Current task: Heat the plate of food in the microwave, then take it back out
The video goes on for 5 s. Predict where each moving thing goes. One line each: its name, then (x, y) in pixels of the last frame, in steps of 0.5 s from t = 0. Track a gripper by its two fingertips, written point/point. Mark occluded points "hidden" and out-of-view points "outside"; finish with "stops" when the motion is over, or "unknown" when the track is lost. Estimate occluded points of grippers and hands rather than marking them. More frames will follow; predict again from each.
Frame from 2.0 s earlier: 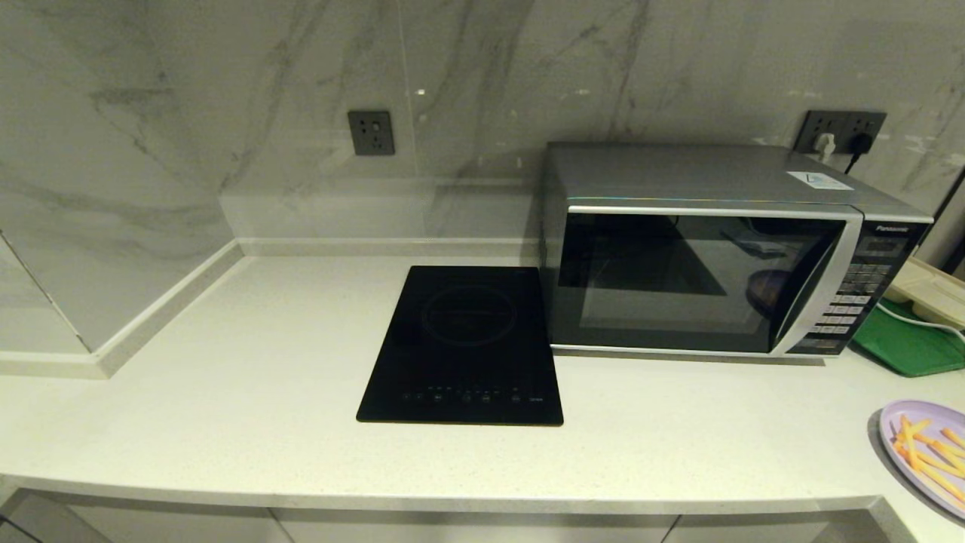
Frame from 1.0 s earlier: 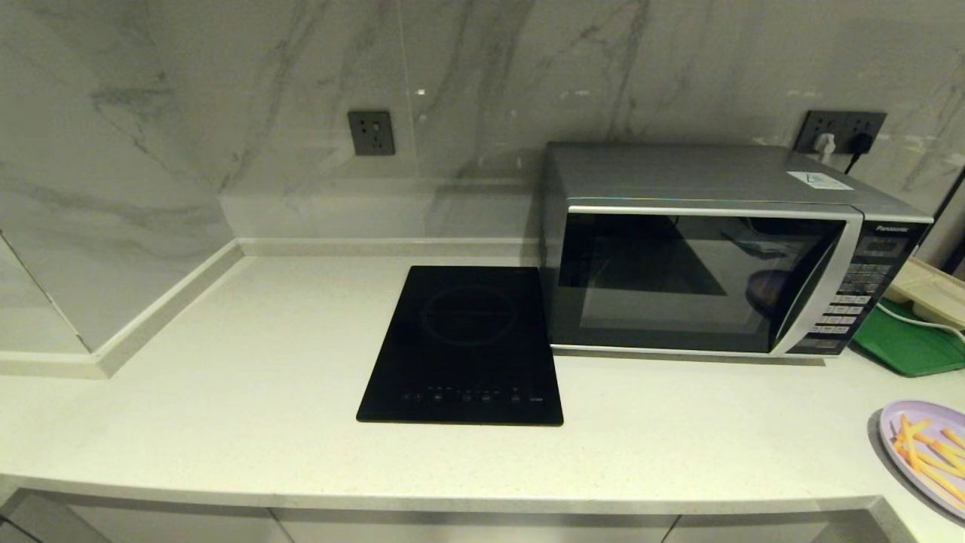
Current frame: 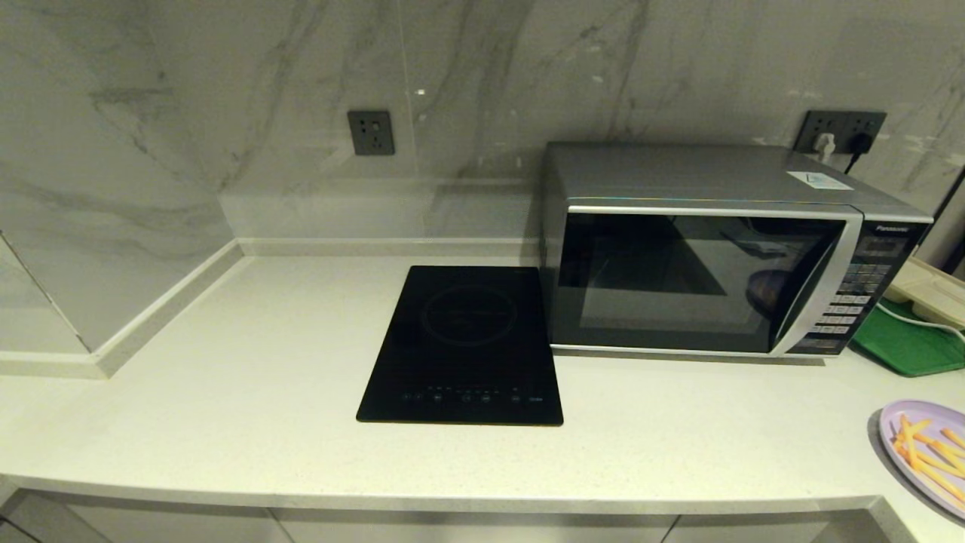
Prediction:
robot's right gripper: outside outside (842, 265)/(941, 262) (804, 290)/(896, 288) (788, 300)/(872, 305) (797, 292)/(880, 300) (808, 284)/(890, 296) (816, 283)/(898, 297) (820, 289)/(902, 305) (829, 296)/(915, 315) (831, 297)/(920, 316)

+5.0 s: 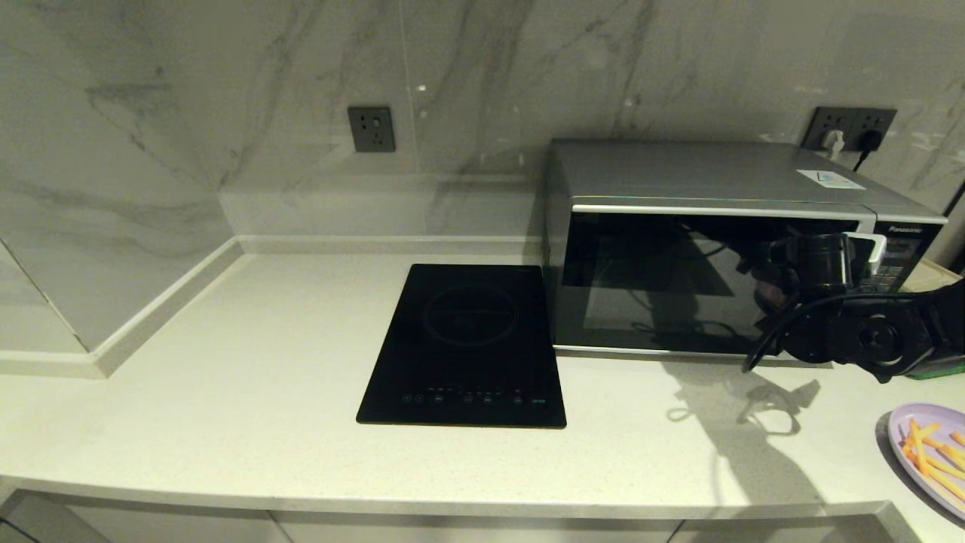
robot's right gripper: (831, 297)/(920, 316) (836, 298)/(929, 317) (839, 299)/(935, 319) (837, 304)/(934, 324) (847, 318)/(949, 338) (828, 312)/(930, 330) (795, 299)/(886, 313) (795, 300)/(882, 315) (815, 299)/(906, 315) (830, 297)/(923, 314) (844, 296)/(940, 315)

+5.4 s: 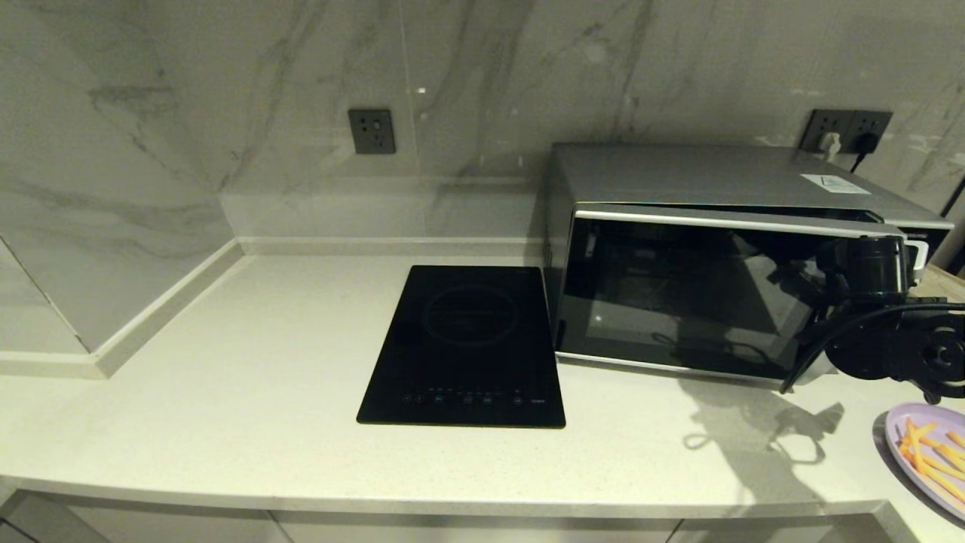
microwave door: (725, 296) (722, 296) (722, 296) (722, 296) (722, 296) (723, 296) (730, 303) (745, 322) (758, 356) (743, 380) (706, 393)
robot's right gripper: (855, 306)/(960, 326) (809, 301)/(912, 316) (798, 267)/(862, 271) (870, 212)/(873, 213) (828, 192)/(831, 193) (835, 191)/(837, 192) (834, 209)/(836, 209) (840, 228)/(842, 229) (857, 252)/(859, 253) (814, 306)/(816, 306) (784, 346)/(786, 346)

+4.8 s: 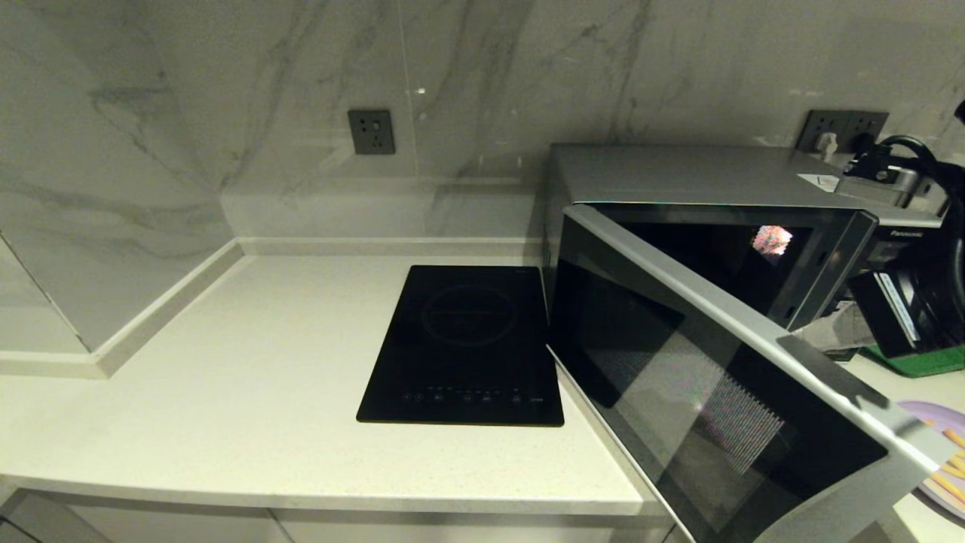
microwave door: (728, 391) (672, 396) (619, 397) (589, 394) stops
robot's right gripper: (791, 331)/(792, 331) (779, 365)/(780, 364) (785, 374)/(786, 373) (929, 335)/(932, 335) outside outside outside outside outside outside outside

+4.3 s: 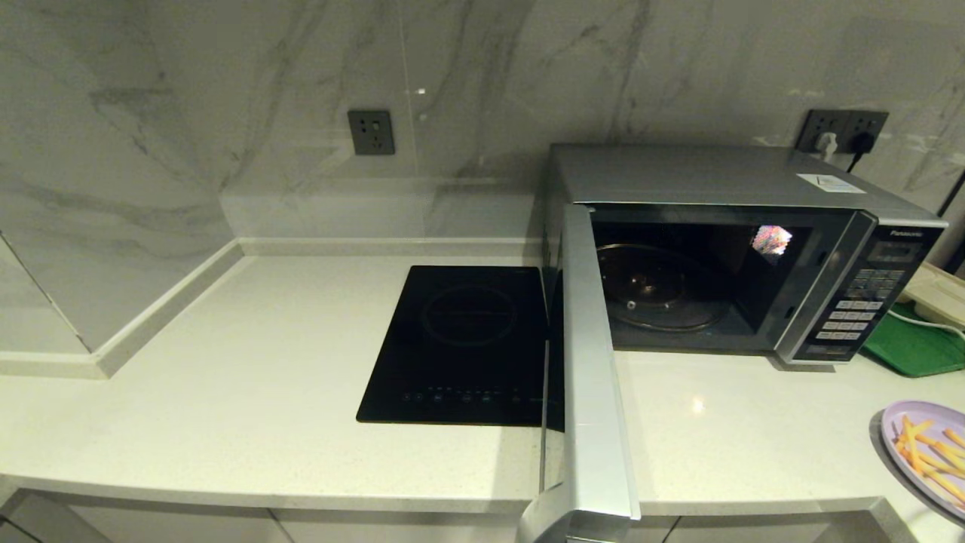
purple plate of fries: (947, 460) (956, 462) (963, 464) (961, 471) (950, 478) (911, 476) (849, 444) (775, 394) (716, 337) (688, 311) (671, 297)
robot's right gripper: outside outside outside outside outside outside (948, 492)/(951, 494) (861, 418)/(863, 419) (789, 358)/(791, 360) (737, 330)/(739, 331) (712, 315)/(713, 317)

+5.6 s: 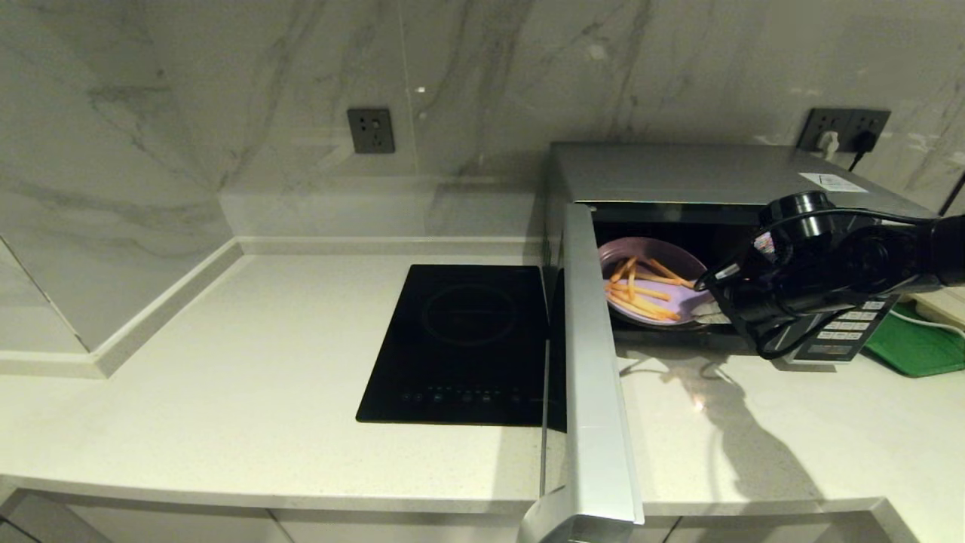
robot's right gripper: (701, 304)/(702, 306) (702, 303)/(703, 304) (699, 303)/(700, 304) (697, 304)/(698, 306) (698, 306)/(699, 308) (697, 307)/(698, 309) (693, 294)/(705, 312) (691, 275)/(718, 313) (703, 289)/(726, 319) (770, 318)/(772, 320) (715, 246)/(718, 247)

